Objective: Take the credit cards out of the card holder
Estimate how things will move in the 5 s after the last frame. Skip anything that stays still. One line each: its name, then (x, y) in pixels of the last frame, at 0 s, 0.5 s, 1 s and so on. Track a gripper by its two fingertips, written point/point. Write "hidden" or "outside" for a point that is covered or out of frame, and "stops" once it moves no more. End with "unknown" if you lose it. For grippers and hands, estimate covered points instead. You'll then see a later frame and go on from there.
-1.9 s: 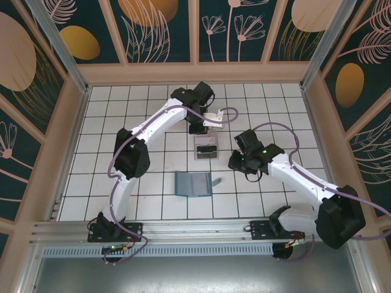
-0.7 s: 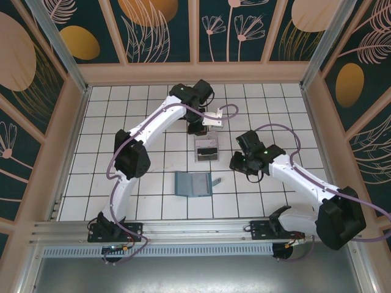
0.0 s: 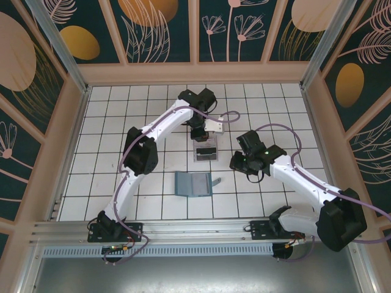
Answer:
robot's left gripper: (207, 141)/(207, 141) (210, 135)/(211, 141) (210, 118)/(213, 125) (199, 123)/(205, 124) (202, 159)/(209, 160) (198, 182)/(207, 183) (200, 185)/(210, 186) (199, 186)/(210, 187) (203, 185)/(208, 186) (197, 183)/(205, 183) (190, 182)/(197, 183)
robot's right gripper: (233, 162)/(239, 163) (233, 162)/(239, 163) (221, 164)/(228, 166) (215, 175)/(222, 175) (216, 177)/(219, 177) (218, 171)/(224, 172) (227, 166)/(233, 167) (229, 167)/(235, 169) (229, 167)/(235, 169) (227, 164)/(233, 166) (217, 166)/(223, 167)

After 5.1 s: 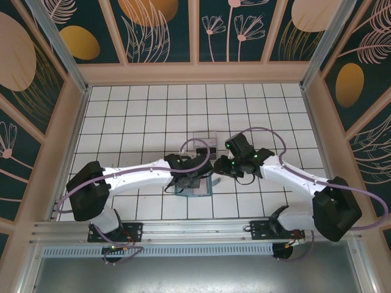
robot's left gripper: (189, 182)/(196, 183) (176, 190)/(183, 190) (182, 179)/(189, 178) (193, 184)/(196, 183) (190, 189)/(193, 188) (196, 179)/(200, 179) (192, 182)/(198, 181) (190, 183)/(195, 182) (188, 185)/(191, 185) (192, 178)/(195, 177) (193, 186)/(195, 185)
robot's right gripper: (215, 167)/(221, 168) (208, 166)/(214, 167) (202, 169)/(208, 170) (203, 174)/(209, 175) (202, 178)/(208, 179) (202, 178)/(207, 179) (203, 179)/(207, 180) (204, 179)/(205, 179) stops

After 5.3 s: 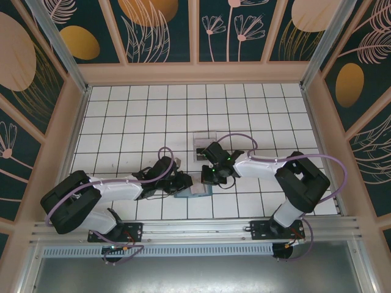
robot's left gripper: (193, 186)/(195, 185) (192, 188)/(195, 186) (193, 188)/(196, 186) (193, 187)/(195, 186) (190, 187)/(191, 186) (187, 185)/(187, 185) (186, 175)/(187, 175) (190, 160)/(190, 160) (200, 146)/(200, 147) (206, 139)/(206, 139) (210, 138)/(210, 139)
robot's right gripper: (203, 179)/(203, 179) (203, 179)/(203, 179) (203, 179)/(203, 179) (203, 179)/(203, 179) (202, 179)/(204, 179) (203, 179)/(204, 179) (206, 179)/(210, 179) (213, 170)/(217, 170) (223, 163)/(228, 164) (230, 161)/(234, 162) (231, 160)/(236, 160)

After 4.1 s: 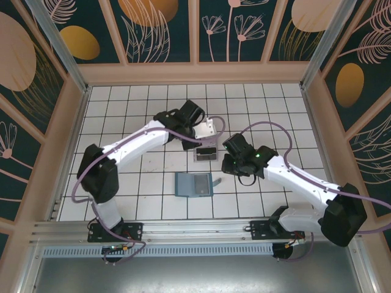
robot's left gripper: (202, 140)/(202, 141) (207, 138)/(207, 139) (210, 138)/(210, 139) (209, 140)/(209, 140) (207, 140)/(207, 140) (207, 141)/(207, 143) (210, 129)/(211, 136) (200, 123)/(208, 130) (200, 138)/(208, 139) (202, 170)/(211, 170) (201, 187)/(210, 188)
robot's right gripper: (225, 163)/(229, 164) (230, 160)/(234, 161) (232, 159)/(236, 160) (232, 160)/(236, 161) (231, 160)/(235, 161) (229, 160)/(234, 161) (227, 159)/(231, 160) (218, 163)/(223, 164) (217, 171)/(222, 172) (218, 178)/(220, 178) (217, 179)/(222, 179)

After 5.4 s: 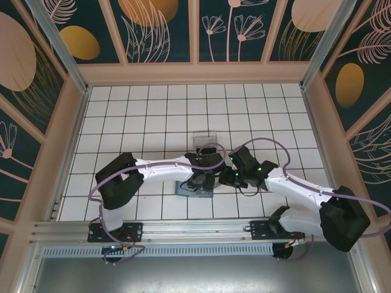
robot's left gripper: (201, 188)/(212, 189) (202, 188)/(210, 189) (198, 187)/(205, 188) (194, 184)/(201, 185) (185, 185)/(191, 186) (174, 188)/(181, 189) (176, 184)/(183, 184) (199, 178)/(208, 179) (199, 183)/(209, 184) (201, 184)/(207, 184) (197, 182)/(203, 182)
robot's right gripper: (220, 176)/(225, 177) (223, 177)/(227, 178) (223, 177)/(227, 177) (223, 176)/(227, 177) (220, 174)/(225, 175) (215, 172)/(219, 173) (208, 170)/(213, 170) (223, 165)/(228, 166) (228, 168)/(233, 169) stops

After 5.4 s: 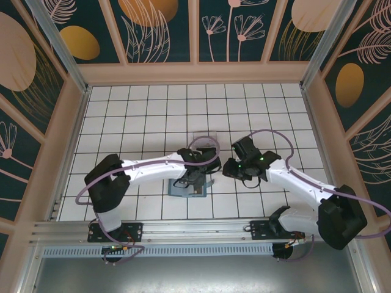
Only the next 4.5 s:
robot's left gripper: (191, 180)/(197, 181) (180, 182)/(186, 182) (175, 182)/(182, 182) (177, 181)/(184, 181) (172, 188)/(178, 188) (174, 190)/(179, 190) (174, 191)/(178, 190) (174, 188)/(178, 187) (183, 181)/(187, 180) (197, 181)/(201, 180)
robot's right gripper: (225, 169)/(230, 170) (219, 169)/(224, 170) (214, 165)/(219, 166) (212, 164)/(217, 164) (200, 165)/(206, 165) (189, 170)/(194, 170) (182, 177)/(184, 176) (182, 178)/(183, 178) (186, 171)/(188, 171) (204, 175)/(207, 176)

